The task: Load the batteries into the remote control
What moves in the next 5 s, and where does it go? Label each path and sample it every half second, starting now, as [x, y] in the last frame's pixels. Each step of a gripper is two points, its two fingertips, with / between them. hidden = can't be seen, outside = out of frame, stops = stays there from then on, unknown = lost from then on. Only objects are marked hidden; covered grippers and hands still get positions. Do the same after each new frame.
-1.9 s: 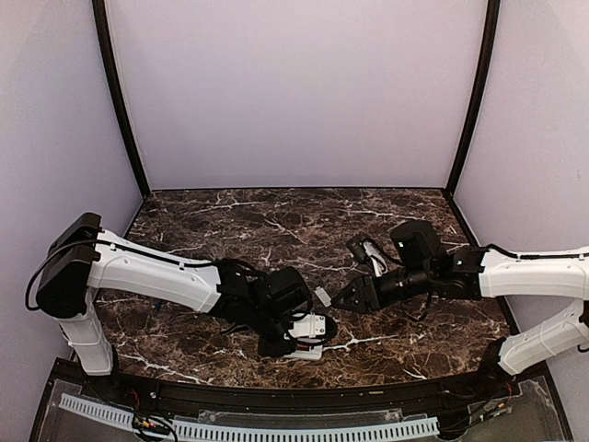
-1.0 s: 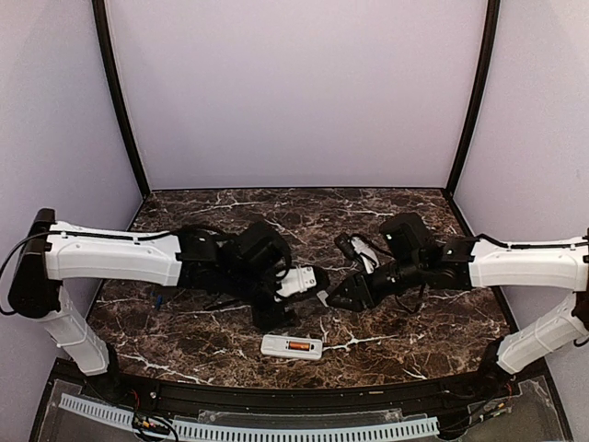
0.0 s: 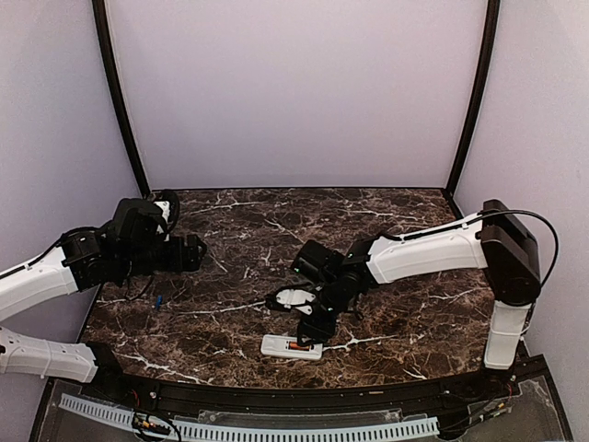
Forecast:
blue battery: [158, 301] [158, 301] [158, 301] [158, 301] [158, 301] [158, 301] [158, 301] hidden hidden hidden [252, 235]
robot's left gripper: [172, 247]/[205, 247] [169, 245]/[202, 246] [167, 243]/[200, 245] [146, 249]/[178, 245] [139, 251]/[169, 258] [145, 272]/[168, 285] [148, 296]/[167, 309] [147, 305]/[159, 312] [154, 309]/[159, 311] [156, 307]/[158, 308] [215, 255]/[217, 256]
robot's right gripper: [300, 345]/[304, 329] [301, 346]/[303, 335] [297, 346]/[301, 329] [292, 325]/[297, 307] [309, 313]/[316, 293] [312, 308]/[319, 288] [313, 309]/[321, 289] [315, 307]/[322, 289] [315, 309]/[322, 290] [316, 310]/[323, 292] [316, 257]/[327, 245]

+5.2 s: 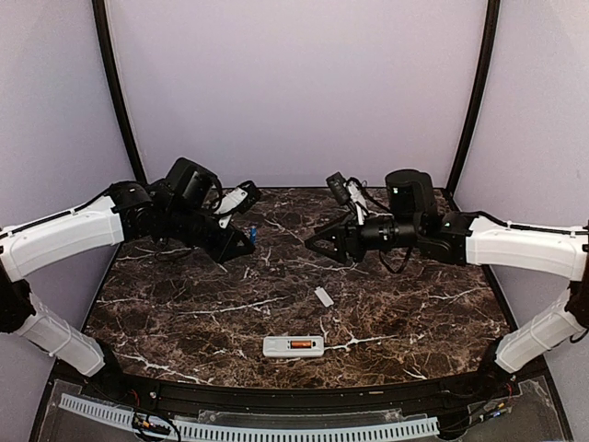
blue battery: [252, 235] [296, 228] [296, 227] [304, 228] [313, 228] [319, 228] [319, 227] [320, 227] [318, 229] [316, 232] [314, 235]
robot's left gripper: [250, 248]/[252, 249] [299, 242]/[300, 245] [303, 246]/[304, 249] [297, 249]/[306, 272] [321, 241]/[327, 262] [333, 244]/[337, 259] [333, 237]/[337, 248] [334, 238]/[335, 242] [334, 239]/[335, 243] [334, 242]/[335, 246] [331, 249]/[332, 253]
robot's right gripper: [306, 245]/[315, 235] [293, 237]/[296, 224] [293, 233]/[293, 230] [297, 240]/[297, 238] [306, 238]/[305, 235] [314, 227]/[314, 224] [315, 229]/[314, 226] [316, 229]/[315, 225] [318, 231]/[316, 226] [314, 236]/[313, 232] [311, 242]/[310, 240]

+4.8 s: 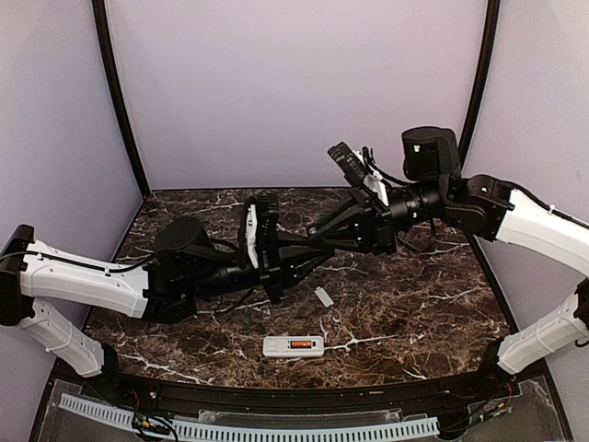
blue battery: [315, 235] [315, 239] [340, 273] [345, 303] [349, 326] [348, 329] hidden hidden [345, 331] [344, 331] [338, 325]
robot's left gripper: [331, 246]/[332, 250] [330, 249]/[332, 255] [252, 211]/[279, 244] [223, 220]/[257, 243] [220, 220]/[254, 247] [216, 218]/[250, 245] [216, 217]/[250, 244] [214, 216]/[247, 243] [214, 218]/[246, 245] [210, 216]/[242, 243] [224, 229]/[247, 262]
robot's right gripper: [311, 242]/[309, 237] [311, 242]/[310, 239] [329, 268]/[330, 266] [349, 319]/[351, 317] [342, 323]/[349, 316] [342, 329]/[354, 318] [341, 333]/[355, 321] [342, 332]/[357, 319] [351, 337]/[361, 329] [350, 335]/[354, 332] [346, 337]/[348, 335]

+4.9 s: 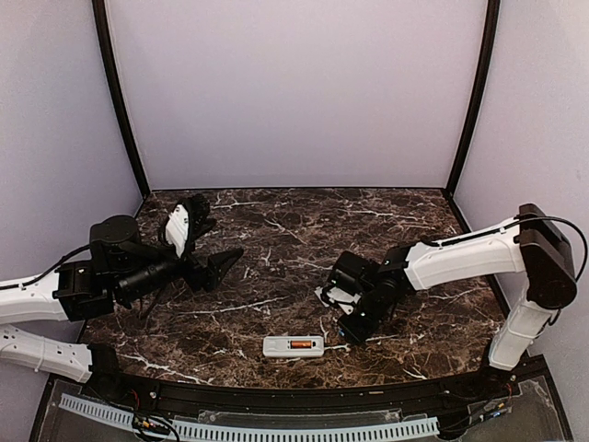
blue battery: [342, 331] [318, 297] [309, 294] [306, 298] hidden [310, 284] [311, 288] [310, 290] [314, 307] [317, 323] [319, 331]
robot's left gripper: [218, 223]/[243, 252] [283, 279]/[280, 316] [305, 285]/[301, 307] [307, 289]/[306, 294] [305, 284]/[305, 289] [311, 288]/[313, 292] [309, 293]/[310, 297] [308, 290]/[309, 295] [293, 290]/[300, 332] [276, 323]/[277, 361] [273, 339]/[274, 362]
robot's right gripper: [348, 338]/[350, 337] [321, 301]/[322, 300] [313, 301]/[314, 300] [309, 304]/[311, 303] [312, 287]/[322, 281] [313, 275]/[322, 271] [312, 280]/[319, 277] [312, 287]/[313, 286] [325, 306]/[326, 306] [330, 322]/[332, 322] [324, 326]/[326, 326]

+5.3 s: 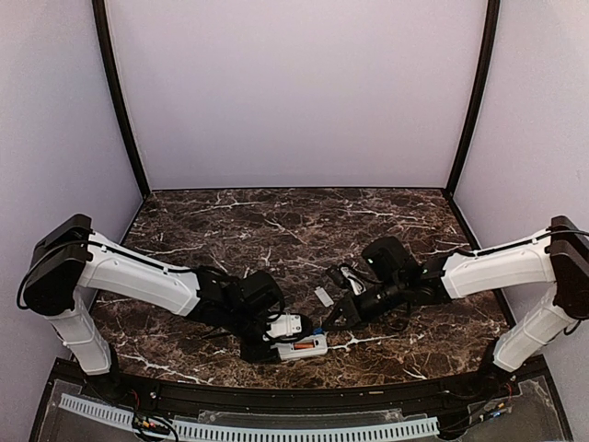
blue battery: [318, 331] [312, 343] stops
robot's right gripper: [325, 327]/[326, 327] [319, 342]/[321, 342] [317, 341]/[318, 341] [316, 344]/[318, 343] [311, 345]/[313, 345] [310, 344]/[319, 344] [318, 340]/[325, 339] stops

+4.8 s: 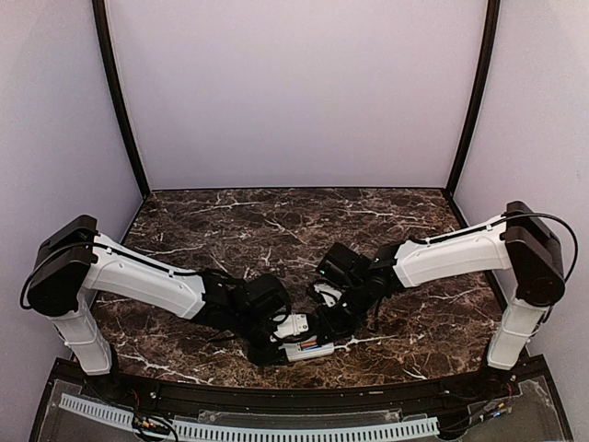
robot's left gripper: [283, 344]/[287, 364] [284, 344]/[287, 364] [284, 344]/[287, 363] [284, 344]/[287, 364] [284, 336]/[289, 366] [273, 271]/[290, 301] [244, 254]/[269, 275] [244, 259]/[269, 281] stops
robot's right gripper: [319, 342]/[322, 342] [318, 337]/[321, 336] [314, 340]/[315, 340] [316, 344]/[317, 344] [323, 292]/[331, 291] [312, 264]/[325, 258] [315, 274]/[312, 259] [320, 290]/[317, 283] [321, 290]/[319, 284] stops

